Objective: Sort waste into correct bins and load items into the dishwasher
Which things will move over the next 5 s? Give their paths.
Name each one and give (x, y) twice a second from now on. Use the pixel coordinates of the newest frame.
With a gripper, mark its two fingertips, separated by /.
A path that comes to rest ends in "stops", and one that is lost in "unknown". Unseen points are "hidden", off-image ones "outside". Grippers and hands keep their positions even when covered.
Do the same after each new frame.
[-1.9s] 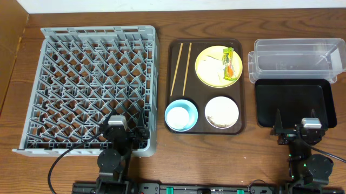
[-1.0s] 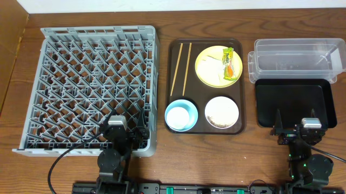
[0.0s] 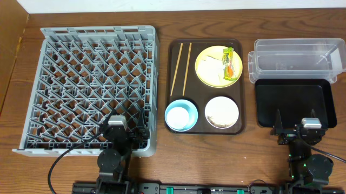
crumpled white napkin: (211, 67) (211, 67) (211, 67) (211, 67) (211, 67) (211, 67) (211, 67) (211, 67) (211, 67) (264, 34) hidden
left gripper: (112, 110)/(142, 110) (112, 110)/(142, 110) (112, 110)/(142, 110) (119, 104)/(144, 104) (131, 93)/(146, 94) (142, 90)/(150, 93) (154, 91)/(156, 96) (163, 92)/(160, 99) stops
right gripper: (278, 109)/(313, 109) (278, 109)/(313, 109) (278, 109)/(313, 109) (276, 105)/(310, 103) (273, 97)/(305, 93) (255, 89)/(279, 81) (228, 79)/(240, 68) (207, 71)/(209, 58) (209, 68)/(211, 61) (267, 43)/(269, 38) (247, 53)/(248, 44)

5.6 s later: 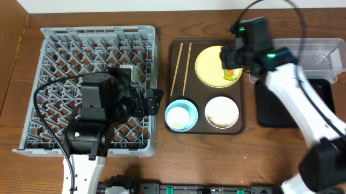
yellow-green snack wrapper: (229, 64) (229, 64) (229, 64) (248, 49) (273, 57) (278, 59) hidden (281, 59) stops
white bowl: (222, 112) (222, 112) (222, 112) (222, 112) (222, 112) (222, 112) (222, 112) (222, 112) (227, 111) (240, 108) (254, 104)
rice and food scraps: (222, 114) (222, 114) (222, 114) (222, 114) (222, 114) (222, 114) (222, 114) (222, 114) (227, 112) (241, 109) (256, 106)
right gripper: (223, 65)/(224, 51) (222, 68)/(228, 57) (223, 68)/(229, 63) (244, 55)/(248, 50) (266, 52)/(276, 40) (266, 48)/(280, 34) (237, 82)/(245, 60) (210, 112)/(219, 100) (209, 116)/(216, 111) (225, 108)/(230, 104) (244, 99)/(247, 95)

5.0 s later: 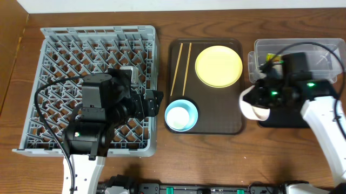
white bowl: (254, 104) (270, 97) (280, 95) (286, 94) (287, 93) (288, 84) (285, 82) (276, 83) (232, 90) (223, 103) (223, 111)
rice and food scraps: (256, 106) hidden (284, 110) (286, 110) stops
right gripper: (244, 99)/(247, 95) (268, 92)/(272, 89) (283, 91)/(286, 89) (291, 91)/(294, 89) (291, 89)/(294, 87) (290, 81)/(293, 79) (287, 78)/(291, 76) (277, 78)/(281, 76) (225, 94)/(228, 91) (212, 108)/(215, 105) (214, 111)/(219, 107)

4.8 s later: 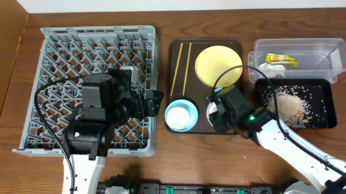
white cup: (177, 117) (177, 117) (177, 117) (177, 117) (179, 118) (183, 119) (190, 114) (202, 107) (214, 99) (210, 101) (199, 91)
left gripper: (163, 93)/(160, 101) (166, 94)/(163, 102) (169, 95)/(166, 103) (172, 96)/(169, 105) (159, 103)/(159, 109) (134, 110)/(141, 108) (145, 107)/(154, 108) (172, 100)/(180, 107) (199, 93)/(207, 106) (200, 94)/(211, 112) (191, 88)/(199, 99)
right gripper: (211, 116)/(215, 113) (220, 103)/(225, 98) (228, 89)/(234, 84) (237, 76)/(243, 69) (216, 92)/(225, 84) (187, 111)/(193, 105) (192, 108)/(196, 103) (208, 98)/(211, 94) (224, 88)/(227, 84) (218, 89)/(216, 85) (220, 86)/(221, 73)

